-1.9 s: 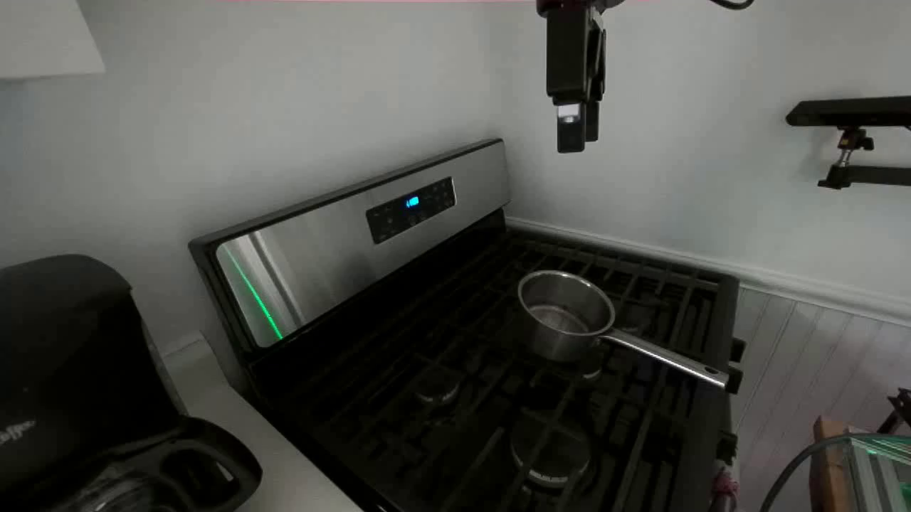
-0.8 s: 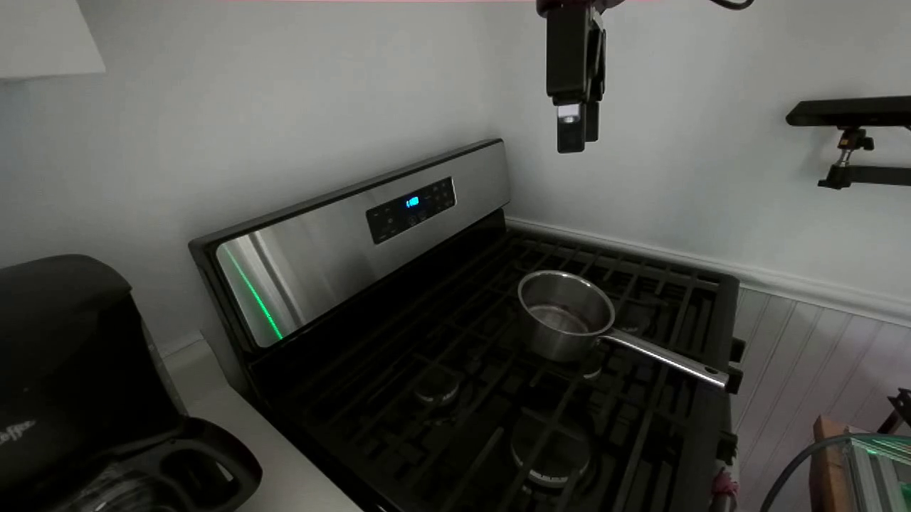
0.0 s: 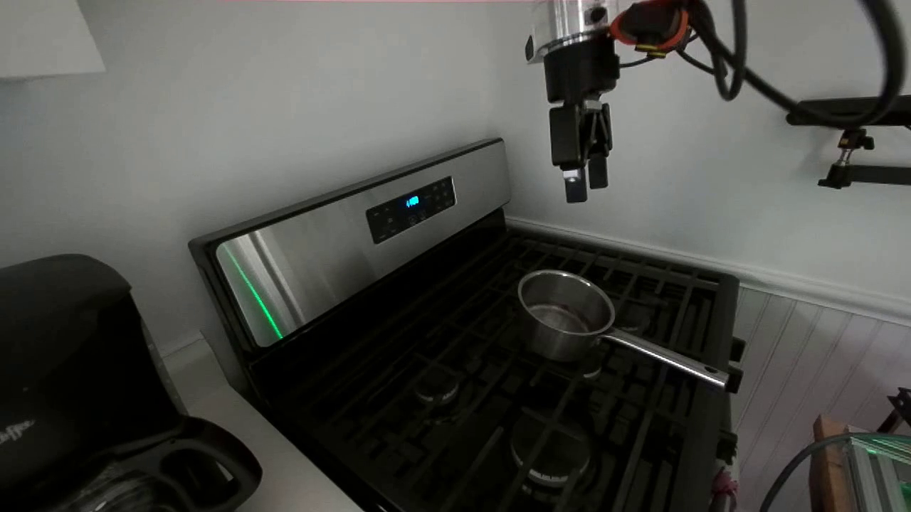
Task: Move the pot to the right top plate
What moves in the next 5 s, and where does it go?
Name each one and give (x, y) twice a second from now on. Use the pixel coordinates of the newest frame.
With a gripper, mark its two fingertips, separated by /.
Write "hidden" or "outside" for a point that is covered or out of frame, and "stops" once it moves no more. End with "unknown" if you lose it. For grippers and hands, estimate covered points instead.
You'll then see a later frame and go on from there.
gripper: (600, 188)/(580, 202) (587, 220)/(573, 237) (582, 225)/(570, 243) (615, 249)/(609, 267) (631, 257)/(629, 277) (640, 277)/(649, 303) (653, 302)/(664, 333) (658, 323)/(666, 356) (653, 341)/(656, 369) (650, 348)/(651, 368) (651, 348)/(650, 358)

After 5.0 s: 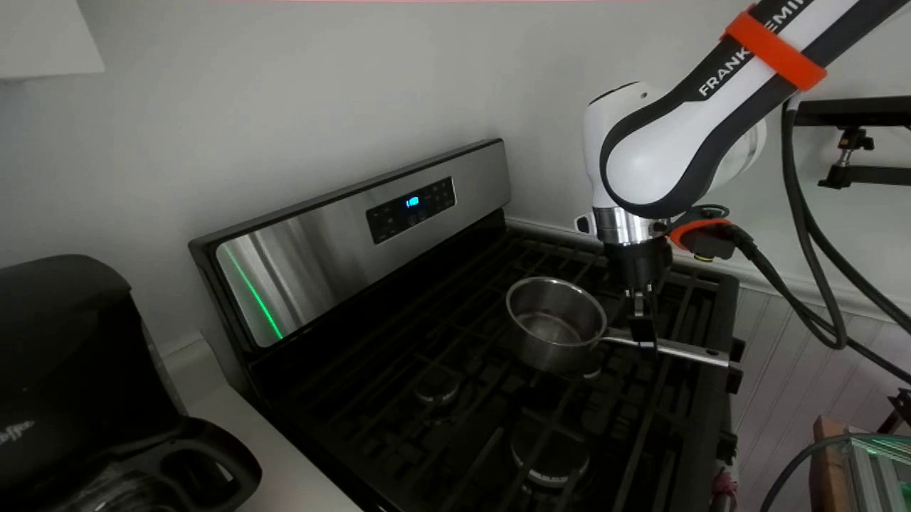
stainless steel saucepan: (574, 327) (571, 327) (569, 322) (567, 316) (567, 313) (565, 306) (557, 295) (555, 284) (556, 279) (557, 273) (561, 265)
gripper: (651, 348)/(650, 358) (650, 345)/(649, 355) (647, 340)/(644, 350) (642, 326)/(637, 334) (640, 323)/(635, 332) (637, 314)/(631, 321) (624, 305)/(617, 312) (613, 291)/(605, 296) (611, 288)/(603, 293) (606, 284)/(598, 289) (610, 276)/(601, 280)

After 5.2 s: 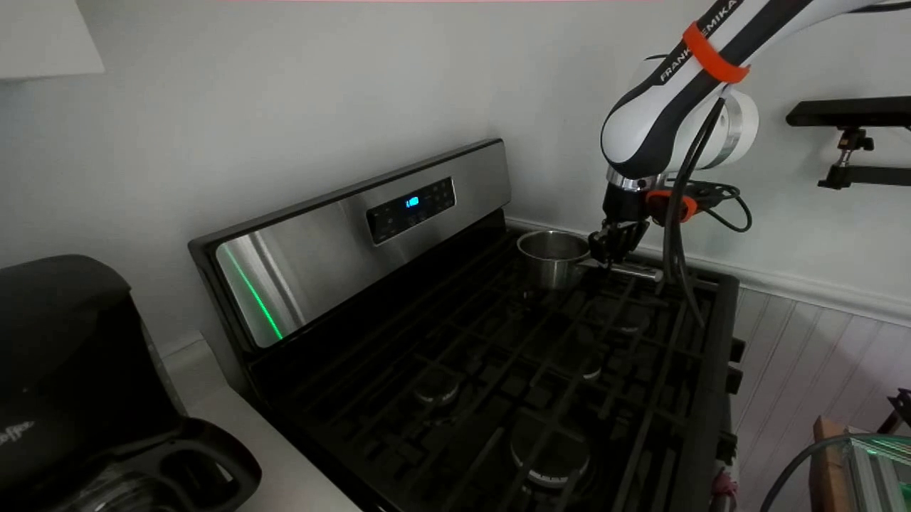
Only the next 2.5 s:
gripper: (612, 272)/(603, 277) (613, 269)/(604, 274) (615, 271)/(605, 276) (619, 252)/(595, 265) (631, 194)/(603, 206) (656, 153)/(624, 163)

